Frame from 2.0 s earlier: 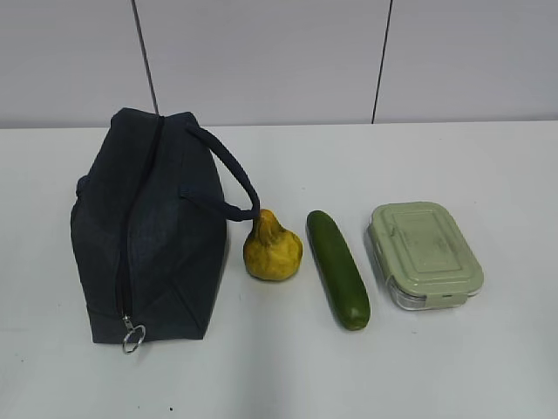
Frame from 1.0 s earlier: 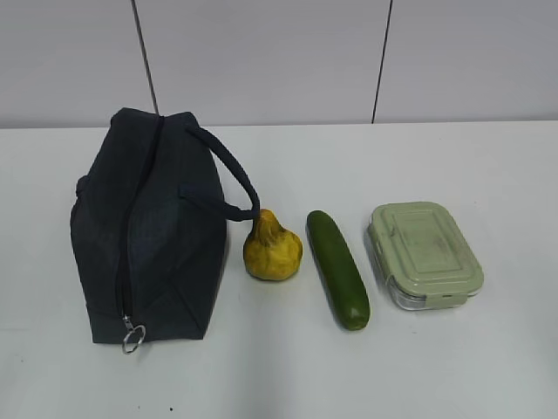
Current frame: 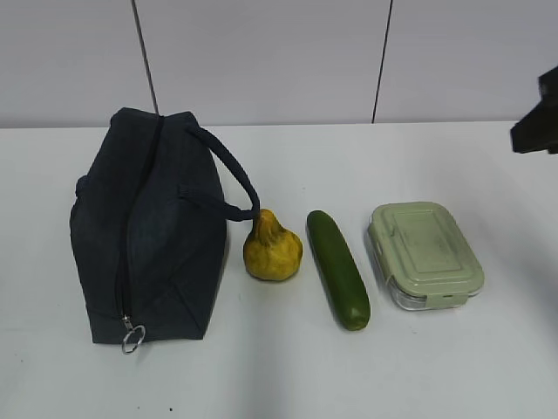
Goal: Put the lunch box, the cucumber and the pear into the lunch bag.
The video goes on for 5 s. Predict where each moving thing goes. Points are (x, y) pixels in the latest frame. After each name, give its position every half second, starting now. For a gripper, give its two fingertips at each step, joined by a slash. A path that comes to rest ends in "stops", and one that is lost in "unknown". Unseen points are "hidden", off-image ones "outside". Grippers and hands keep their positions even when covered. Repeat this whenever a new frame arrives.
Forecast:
robot's left gripper: outside outside outside outside outside outside outside outside outside outside (18, 183)/(38, 175)
robot's right gripper: (509, 143)/(537, 144) (442, 139)/(454, 146) (472, 174)/(481, 179) (468, 211)/(488, 221) (444, 230)/(469, 249) (440, 233)/(464, 251) (444, 252)/(465, 268) (442, 250)/(459, 263) (440, 245)/(452, 256) (439, 243)/(450, 254) (435, 236)/(447, 248)

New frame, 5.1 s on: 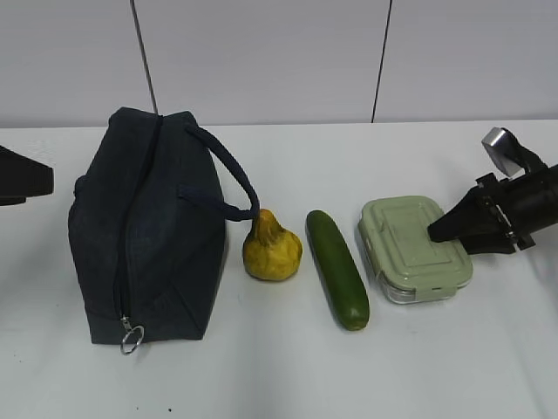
dark navy lunch bag: (150, 229) (150, 228) (153, 227) (157, 226) (161, 225) (164, 223) (166, 222) (167, 219) (167, 217) (164, 214) (162, 213)
green-lidded lunch box: (415, 250) (418, 238) (380, 203) (307, 150) (234, 97) (191, 92) (175, 132) (179, 161) (184, 190) (182, 206) (180, 215)
robot's left gripper: (31, 189)/(51, 182) (96, 210)/(114, 208) (101, 212)/(101, 212) (107, 203)/(108, 203) (109, 200)/(109, 200) (114, 187)/(114, 187) (113, 185)/(113, 185) (110, 180)/(110, 180) stops
robot's right gripper: (434, 234)/(446, 246) (434, 228)/(446, 240) (438, 188)/(451, 201) (425, 137)/(436, 154) (292, 94)/(303, 116) (178, 49)/(196, 76) (197, 122)/(215, 140) (227, 184)/(248, 192) (195, 178)/(220, 184) (169, 147)/(205, 154) (287, 139)/(326, 126)

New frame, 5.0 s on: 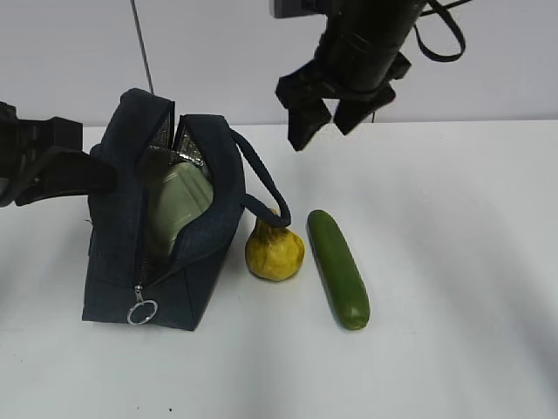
green cucumber: (338, 270) (338, 270) (344, 270) (347, 221) (288, 149) (200, 89) (176, 146) hidden hidden hidden hidden
robot's right gripper: (295, 145)/(335, 132) (323, 207)/(363, 193) (322, 276)/(359, 261) (324, 257)/(350, 245) (298, 97)/(328, 87) (169, 96)/(199, 107) (153, 149)/(183, 164) (149, 138)/(189, 155) (267, 51)/(300, 43) (328, 86)/(360, 75) (312, 260)/(338, 236)

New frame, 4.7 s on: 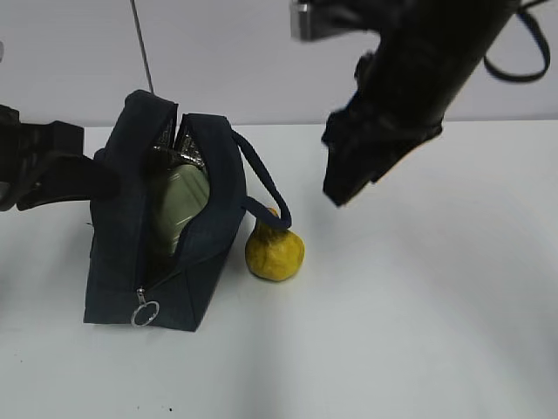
yellow pear: (275, 249) (275, 249) (275, 249) (275, 249) (275, 249) (272, 252) (270, 254) (271, 257) (293, 253) (329, 229) (304, 198)
robot's right gripper: (332, 198)/(360, 180) (308, 268)/(335, 244) (277, 271)/(304, 251) (256, 254)/(283, 235) (241, 229)/(272, 211) (247, 233)/(261, 224) (240, 242)/(264, 224) (245, 254)/(265, 233) (264, 249)/(274, 236) (335, 231)/(345, 220) (299, 107)/(312, 100)

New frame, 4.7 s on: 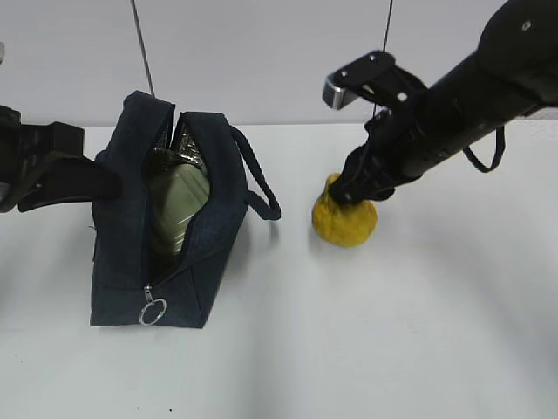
dark navy lunch bag: (166, 211) (166, 211) (166, 211) (166, 211) (166, 211) (166, 211) (171, 209) (235, 203) (288, 196) (286, 200) (284, 204)
green-lidded lunch box: (181, 214) (181, 214) (181, 214) (182, 214) (183, 216) (183, 216) (189, 214) (247, 211) (302, 201) (302, 203) (302, 206)
yellow pear: (344, 214) (272, 185) (200, 157) (184, 184) (177, 202) (178, 200) (179, 202) (230, 201) (281, 193) (275, 215) (269, 237)
robot's left gripper: (118, 187)/(118, 187) (118, 186)/(118, 186) (117, 185)/(117, 185) (116, 184)/(116, 184) (116, 184)/(116, 184) (116, 184)/(116, 184) (117, 182)/(117, 182) (162, 166)/(162, 166) (215, 166)/(215, 166) (218, 170)/(218, 170) (219, 169)/(219, 169)
robot's right gripper: (333, 193)/(343, 182) (231, 51)/(246, 48) (181, 105)/(192, 103) (167, 119)/(197, 112) (208, 133)/(244, 130) (219, 182)/(252, 180) (236, 170)/(236, 170) (322, 148)/(322, 148) (364, 138)/(365, 138) (327, 168)/(361, 148) (344, 118)/(382, 101)

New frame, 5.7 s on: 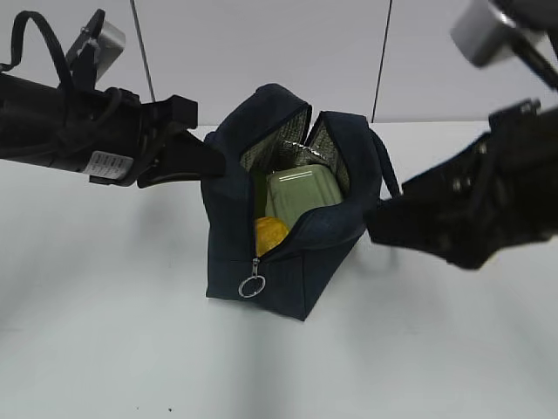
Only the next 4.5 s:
dark navy lunch bag: (288, 204) (287, 208) (285, 211) (286, 212) (289, 210) (297, 208) (304, 208) (309, 208) stops
green-lidded lunch box: (303, 206) (301, 207) (299, 208) (297, 209) (300, 209) (308, 208) (315, 207) (319, 206) stops
yellow pear: (271, 239) (272, 249) (272, 259) (273, 263) (277, 261) (287, 259) hidden hidden hidden hidden
robot's left gripper: (224, 166)/(224, 166) (226, 176)/(241, 173) (217, 200)/(229, 205) (227, 209)/(236, 210) (238, 204)/(238, 204) (247, 198)/(247, 198) (257, 201)/(257, 201) (262, 201)/(262, 201) (264, 202)/(264, 202) (262, 208)/(262, 208)
robot's right gripper: (371, 227)/(402, 203) (356, 276)/(387, 256) (328, 312)/(349, 281) (295, 375)/(307, 340) (273, 337)/(283, 302) (264, 339)/(272, 306) (269, 335)/(278, 303) (269, 336)/(278, 303) (268, 325)/(278, 295) (269, 307)/(281, 278)

